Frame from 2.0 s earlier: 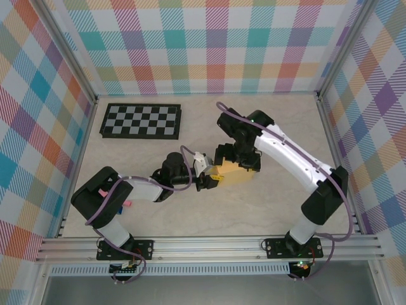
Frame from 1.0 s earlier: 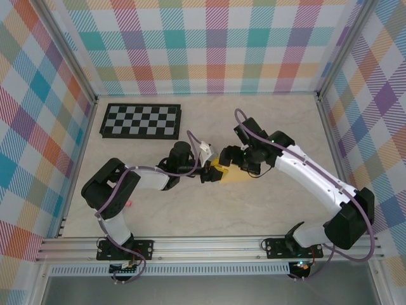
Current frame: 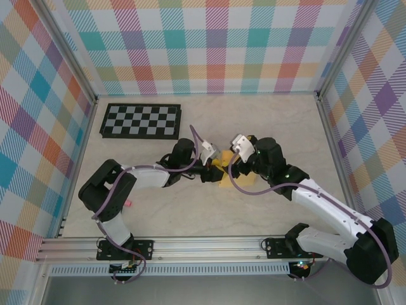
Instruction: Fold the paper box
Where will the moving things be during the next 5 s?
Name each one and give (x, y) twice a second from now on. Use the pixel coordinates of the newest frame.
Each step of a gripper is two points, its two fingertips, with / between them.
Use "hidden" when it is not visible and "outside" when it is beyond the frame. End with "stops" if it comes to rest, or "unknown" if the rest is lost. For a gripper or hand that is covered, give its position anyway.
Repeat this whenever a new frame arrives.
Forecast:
yellow paper box: (238, 168) (238, 168) (239, 168) (239, 168) (239, 168) (240, 173) (242, 180) (240, 185) (238, 189) (237, 191) (236, 192)
robot's left gripper: (225, 167)/(228, 173) (227, 167)/(230, 174) (224, 168)/(227, 175) (223, 167)/(226, 174) (224, 166)/(227, 175) (223, 171)/(224, 181) (223, 175)/(222, 185) (222, 177)/(221, 187) (222, 182)/(219, 191) stops
robot's right gripper: (224, 161)/(241, 142) (220, 156)/(235, 135) (222, 157)/(238, 139) (224, 163)/(238, 147) (230, 163)/(241, 147) (234, 169)/(233, 148) (228, 180)/(222, 162) (228, 186)/(221, 172) (229, 186)/(222, 176) (230, 190)/(221, 180) (230, 190)/(221, 183)

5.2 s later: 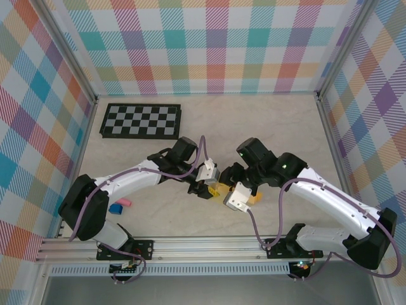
yellow paper box: (236, 193) (237, 193) (239, 190) (240, 187) (241, 183) (242, 179) (241, 178) (241, 177) (241, 173) (240, 173) (240, 169)
robot's left gripper: (220, 185)/(218, 194) (221, 186)/(218, 195) (222, 183)/(221, 192) (224, 179)/(223, 188) (224, 176)/(223, 185) (224, 173)/(224, 183) (224, 173)/(224, 182) (224, 171)/(225, 180) (225, 169)/(226, 177) (224, 170)/(225, 178) (226, 167)/(227, 175)
robot's right gripper: (230, 189)/(221, 184) (231, 187)/(223, 183) (228, 192)/(218, 188) (234, 196)/(225, 184) (229, 143)/(240, 138) (227, 155)/(244, 159) (225, 164)/(247, 160) (225, 161)/(247, 157) (224, 158)/(247, 157) (225, 156)/(249, 155) (226, 160)/(249, 155)

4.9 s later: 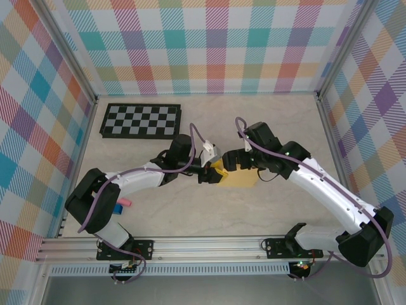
yellow paper box: (239, 170) (242, 165) (243, 162) (243, 163) (242, 161) (243, 168) (243, 177) (242, 177) stops
robot's left gripper: (226, 167)/(227, 175) (229, 161)/(232, 168) (230, 160)/(233, 165) (230, 161)/(233, 165) (229, 159)/(233, 166) (226, 168)/(228, 176) (228, 175)/(229, 184) (225, 175)/(226, 188) (216, 159)/(222, 181) (191, 154)/(210, 154) (197, 179)/(218, 175)
robot's right gripper: (227, 160)/(250, 156) (225, 157)/(249, 156) (227, 151)/(250, 151) (230, 150)/(251, 150) (227, 155)/(246, 155) (253, 149)/(272, 152) (259, 150)/(274, 156) (254, 162)/(266, 169) (254, 159)/(265, 165) (252, 161)/(262, 165) (250, 164)/(260, 167)

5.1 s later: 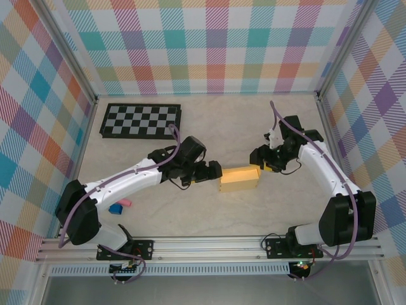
robot's left gripper: (198, 180)/(218, 175) (204, 179)/(222, 168) (211, 173)/(224, 165) (212, 171)/(223, 164) (209, 175)/(221, 168) (198, 175)/(215, 166) (200, 159)/(218, 152) (201, 167)/(219, 162) (192, 165)/(210, 157) (194, 166)/(211, 159) (193, 169)/(210, 162)
robot's right gripper: (250, 164)/(260, 168) (249, 167)/(258, 171) (250, 166)/(258, 170) (251, 169)/(258, 172) (251, 173)/(259, 176) (254, 177)/(261, 180) (254, 162)/(267, 167) (249, 168)/(262, 171) (245, 183)/(250, 163) (246, 178)/(248, 163) (244, 172)/(245, 165)

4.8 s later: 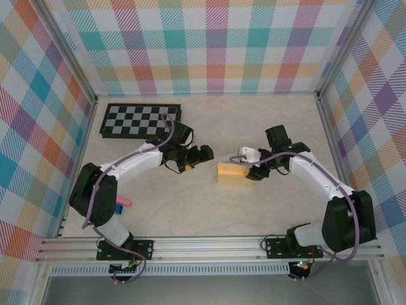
yellow paper box: (235, 174) (235, 173) (235, 178) (236, 172) (236, 166) (234, 166) (233, 167) (232, 169) (232, 171) (234, 169) (235, 168)
robot's left gripper: (194, 166)/(211, 159) (193, 170)/(210, 163) (193, 172)/(210, 166) (190, 156)/(206, 151) (207, 145)/(220, 150) (220, 147)/(226, 151) (221, 151)/(225, 154) (220, 151)/(224, 153) (221, 145)/(226, 148) (213, 150)/(222, 154) (216, 152)/(224, 156)
robot's right gripper: (245, 174)/(247, 163) (244, 167)/(244, 164) (246, 167)/(246, 167) (245, 154)/(245, 154) (245, 158)/(245, 158) (244, 160)/(244, 160) stops

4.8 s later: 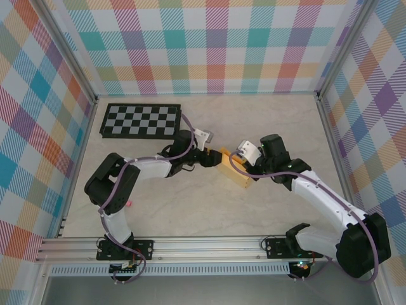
robot's left gripper: (215, 153)/(223, 157) (213, 151)/(222, 154) (206, 146)/(214, 149) (215, 147)/(220, 150) (216, 149)/(223, 152) (218, 150)/(223, 153) (219, 150)/(224, 153) (215, 151)/(222, 156) (213, 155)/(220, 159) (213, 152)/(220, 156) (205, 150)/(215, 153)

